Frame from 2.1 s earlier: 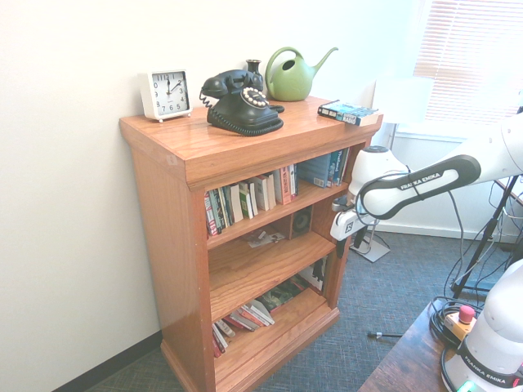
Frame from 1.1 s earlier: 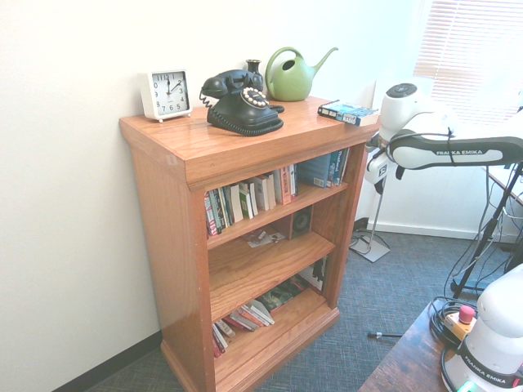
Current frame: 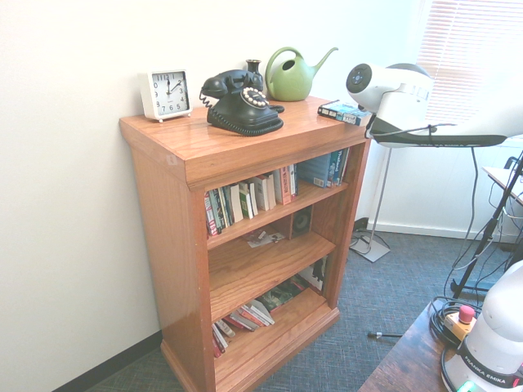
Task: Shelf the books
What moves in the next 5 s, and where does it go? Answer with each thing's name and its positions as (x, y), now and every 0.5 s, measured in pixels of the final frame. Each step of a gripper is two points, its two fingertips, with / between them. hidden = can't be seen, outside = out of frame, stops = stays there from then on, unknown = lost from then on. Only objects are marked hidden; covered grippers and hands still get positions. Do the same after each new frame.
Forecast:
blue paperback book: (348, 113) (348, 113) hidden hidden hidden hidden hidden (368, 111) (375, 142) (387, 168) (391, 177)
robot gripper: (390, 136)/(400, 117) (376, 132)/(382, 111) (363, 130)/(367, 107) (359, 128)/(362, 105) (355, 125)/(358, 105) (355, 121)/(357, 110) (365, 120)/(367, 112) (377, 121)/(380, 113) (383, 151)/(387, 144) (392, 176)/(397, 171) (395, 185)/(400, 179)

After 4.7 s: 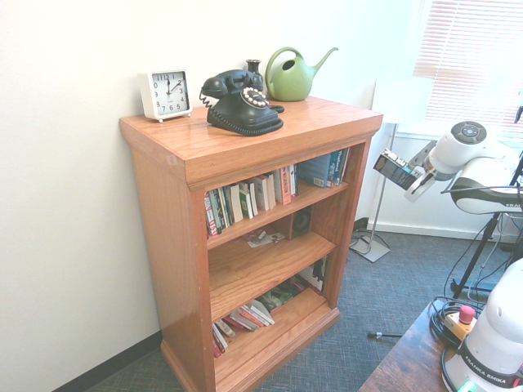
blue paperback book: (396, 170) (385, 179) (371, 182) (356, 181) (342, 178) (335, 179) (328, 180) (323, 179) stops
robot gripper: (401, 178)/(406, 172) (390, 186)/(395, 180) (376, 189)/(381, 183) (361, 188)/(366, 183) (347, 186)/(353, 181) (340, 187)/(346, 183) (335, 189)/(341, 185) (332, 191)/(339, 187) (331, 194)/(337, 190) stops

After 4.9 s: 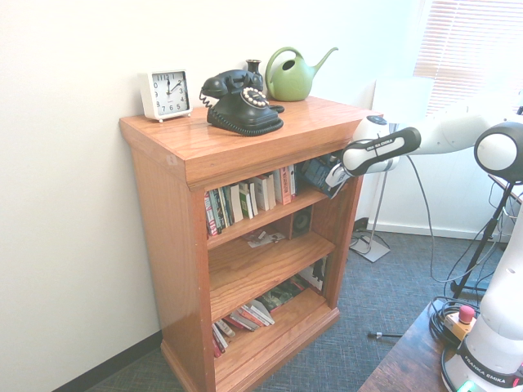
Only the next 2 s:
robot gripper: (331, 196)/(337, 192) (328, 195)/(337, 190) (328, 194)/(341, 188) (328, 195)/(342, 187) (339, 202)/(354, 193)

